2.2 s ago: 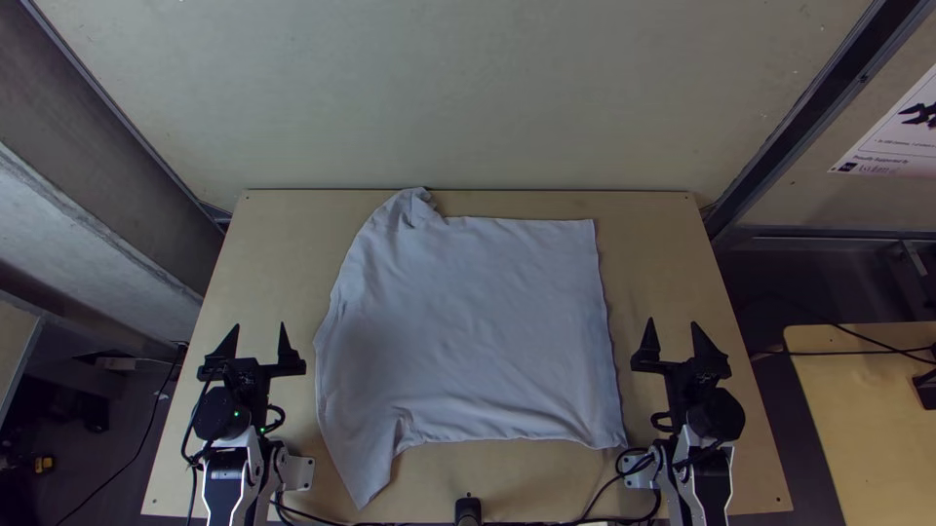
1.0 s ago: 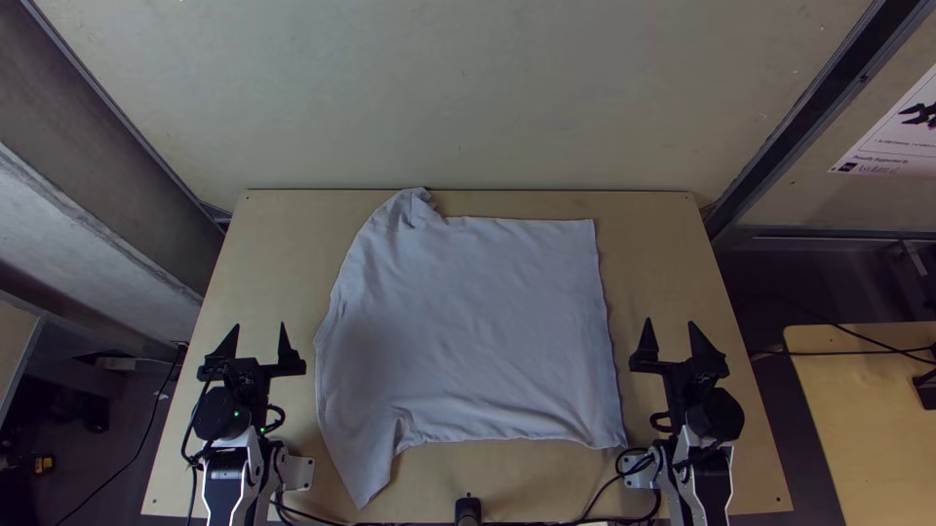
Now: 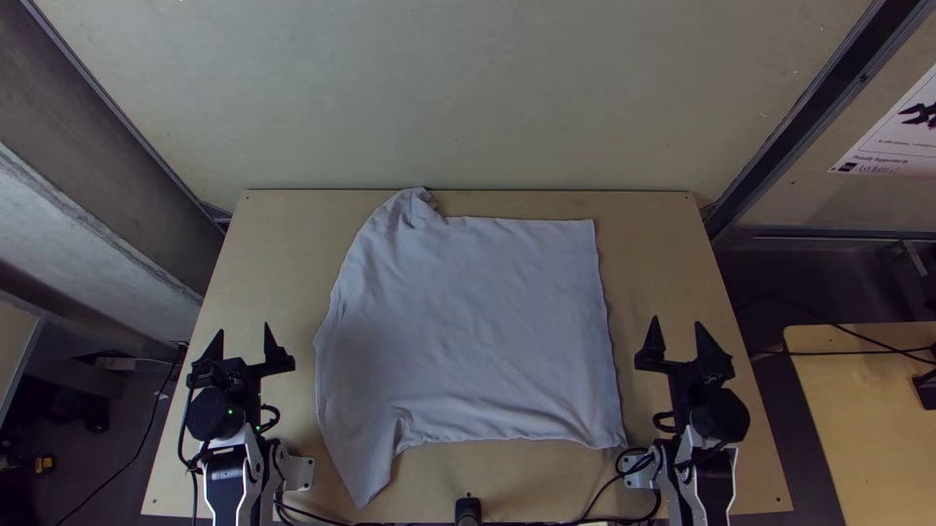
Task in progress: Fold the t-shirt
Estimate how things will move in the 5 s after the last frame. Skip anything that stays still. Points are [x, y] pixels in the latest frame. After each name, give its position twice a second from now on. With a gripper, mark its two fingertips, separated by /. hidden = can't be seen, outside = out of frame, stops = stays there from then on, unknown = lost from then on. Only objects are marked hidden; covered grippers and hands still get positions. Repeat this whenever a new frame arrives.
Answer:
robot's left gripper: [223, 331]/[273, 325] [220, 304]/[272, 301] [201, 239]/[259, 239] [218, 190]/[275, 194] [265, 156]/[316, 161] [307, 165]/[349, 166] [338, 185]/[374, 184] [358, 202]/[390, 202] [367, 204]/[400, 208] stops
robot's right gripper: [652, 315]/[697, 321] [684, 287]/[735, 295] [697, 222]/[750, 232] [696, 162]/[750, 172] [657, 143]/[704, 154] [626, 158]/[666, 170] [605, 181]/[641, 193] [601, 189]/[637, 201] [599, 193]/[634, 204] [593, 212]/[627, 223] [578, 217]/[610, 228]

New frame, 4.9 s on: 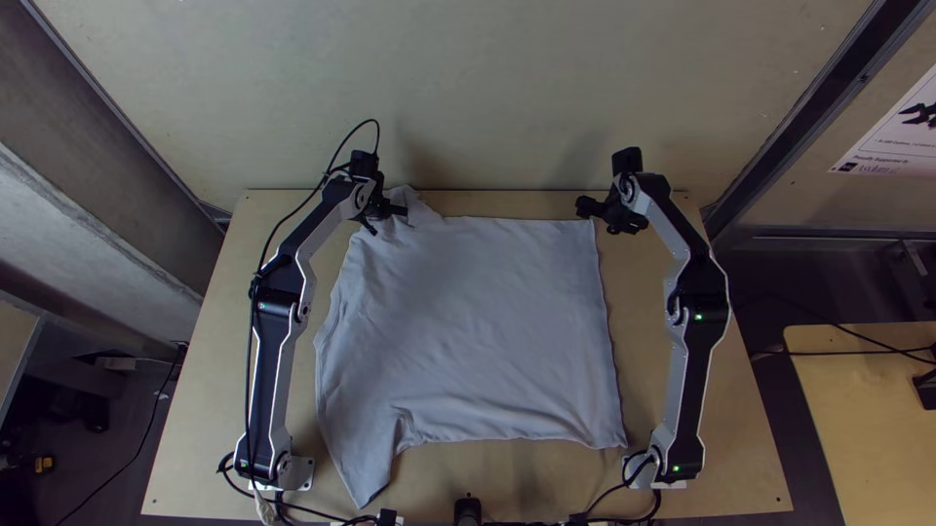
robot's left gripper: [362, 206]/[395, 213] [361, 209]/[393, 215] [349, 206]/[382, 209] [366, 178]/[366, 178] [355, 193]/[355, 193] [348, 202]/[348, 202] [341, 232]/[341, 232] [335, 261]/[335, 261] [320, 285]/[356, 289] [313, 299]/[350, 302] [288, 292]/[329, 295]
robot's right gripper: [582, 216]/[614, 226] [568, 216]/[600, 225] [568, 211]/[600, 219] [572, 191]/[604, 200] [578, 186]/[611, 195] [580, 204]/[615, 212] [583, 224]/[619, 230] [581, 246]/[618, 251] [578, 266]/[614, 271] [589, 270]/[625, 276] [613, 268]/[654, 277]

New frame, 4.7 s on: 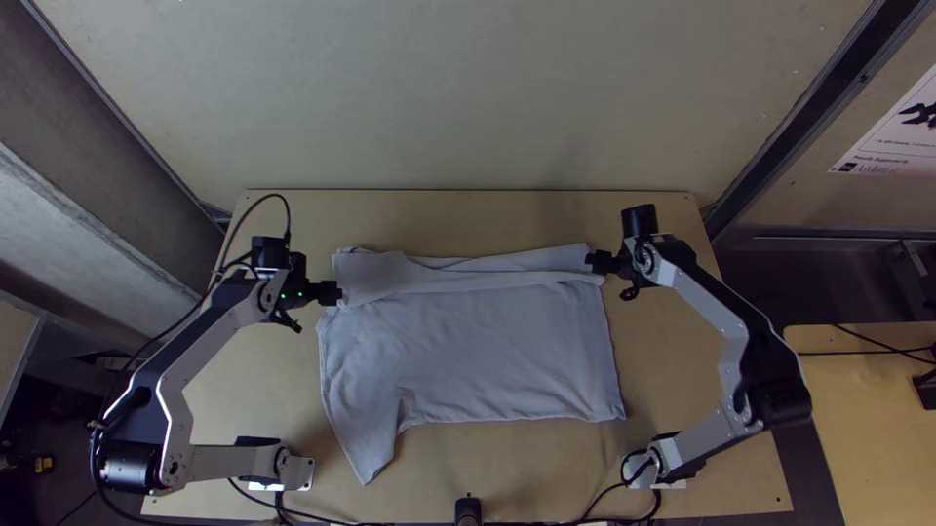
light grey t-shirt: [462, 343] [462, 343] [462, 343] [462, 343] [462, 343] [463, 343] [464, 342] [465, 340] [464, 321] [462, 304] [461, 295]
robot's left gripper: [298, 291]/[337, 292] [293, 312]/[335, 319] [306, 396]/[347, 410] [308, 418]/[349, 432] [324, 417]/[361, 436] [323, 407]/[359, 424] [319, 395]/[357, 409] [314, 385]/[353, 398] [300, 363]/[339, 375] [315, 338]/[321, 340] [322, 304]/[322, 304]
robot's right gripper: [596, 264]/[634, 271] [621, 273]/[664, 283] [623, 292]/[666, 302] [615, 298]/[657, 309] [612, 301]/[654, 312] [602, 373]/[645, 379] [597, 412]/[639, 414] [591, 404]/[632, 403] [598, 370]/[640, 374] [597, 325]/[638, 330] [588, 289]/[628, 293]

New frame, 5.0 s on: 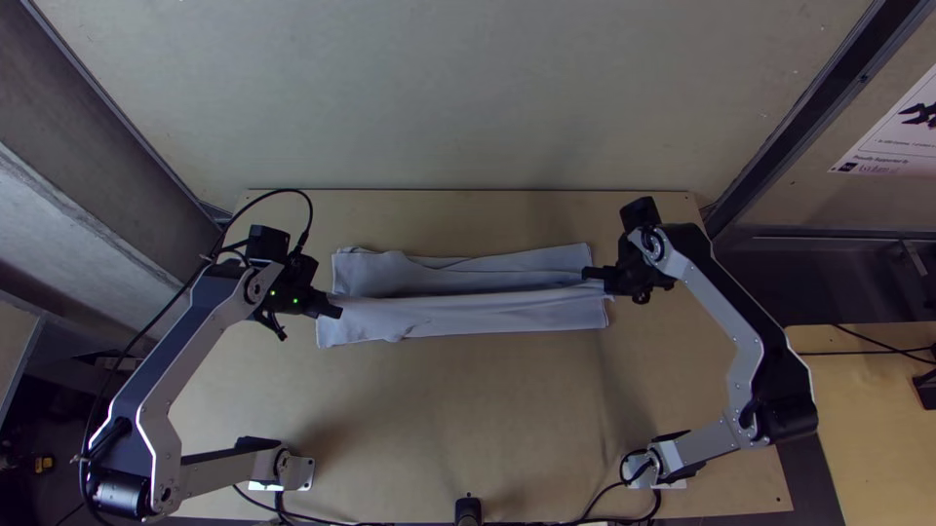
light grey t-shirt: [461, 295] [461, 291] [461, 289] [461, 289] [461, 289] [461, 289] [461, 289] [461, 289] [459, 291] [392, 288] [337, 284]
robot's left gripper: [322, 304]/[322, 304] [332, 282]/[332, 282] [326, 268]/[358, 279] [316, 261]/[348, 261] [295, 262]/[317, 251] [301, 287]/[316, 273] [319, 299]/[332, 286] [352, 290]/[371, 279] [352, 301]/[377, 290] [282, 287]/[314, 281] [211, 273]/[251, 273]
robot's right gripper: [588, 289]/[628, 293] [579, 266]/[618, 271] [575, 272]/[612, 276] [601, 248]/[640, 250] [634, 207]/[679, 215] [649, 194]/[696, 204] [643, 201]/[689, 210] [638, 205]/[683, 214] [636, 209]/[682, 219] [636, 220]/[680, 230] [650, 213]/[695, 226]

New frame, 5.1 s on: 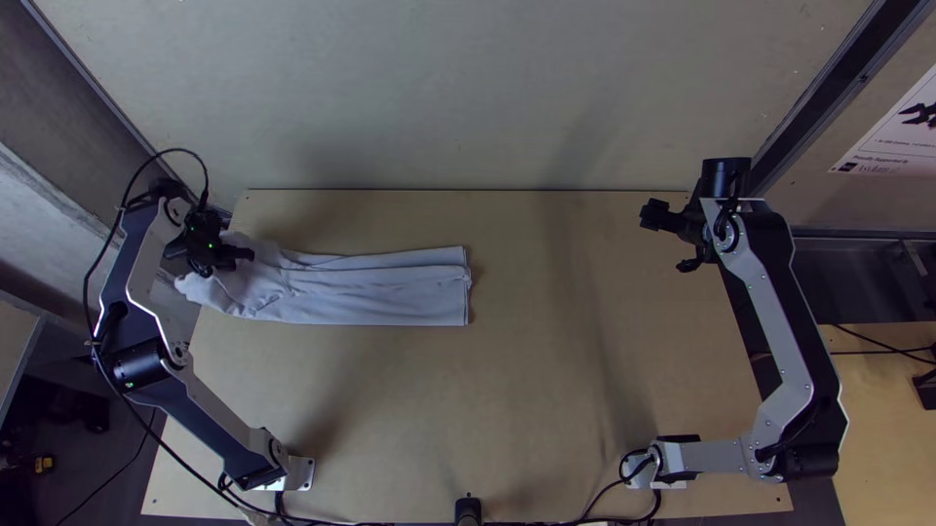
light grey t-shirt: [328, 283] [354, 285] [380, 286] [393, 286] [407, 287] [418, 286] stops
robot's left gripper: [209, 265]/[250, 267] [257, 243]/[300, 258] [313, 242]/[353, 262] [363, 254]/[397, 277] [415, 263]/[449, 281] [474, 255]/[510, 253] [457, 257]/[491, 261] [352, 184]/[396, 194] [227, 184]/[284, 192] [168, 273]/[234, 271] [193, 296]/[253, 292]
robot's right gripper: [651, 213]/[696, 226] [652, 214]/[697, 227] [661, 222]/[706, 237] [660, 240]/[704, 255] [656, 255]/[699, 270] [641, 282]/[684, 295] [643, 259]/[687, 272] [666, 195]/[719, 201] [720, 191]/[785, 199] [735, 270]/[804, 276] [695, 308]/[755, 310]

